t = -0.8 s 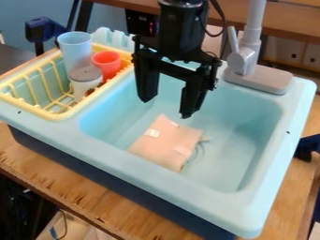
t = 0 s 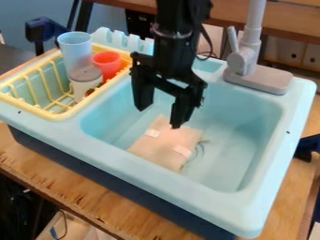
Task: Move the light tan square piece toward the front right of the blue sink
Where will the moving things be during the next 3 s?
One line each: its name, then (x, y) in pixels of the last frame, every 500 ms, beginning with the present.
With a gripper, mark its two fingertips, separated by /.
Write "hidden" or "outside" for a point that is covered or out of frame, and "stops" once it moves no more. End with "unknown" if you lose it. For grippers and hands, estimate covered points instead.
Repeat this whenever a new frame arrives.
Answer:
light tan square piece: (166, 145) (166, 145) (166, 146) (186, 156) (197, 161) (200, 164) (202, 166)
black robot gripper: (143, 109)/(175, 127) (145, 125)/(174, 144) (149, 137)/(174, 156) (178, 151)/(205, 168) (194, 160)/(225, 177) (197, 146)/(231, 162) (199, 137)/(234, 153)

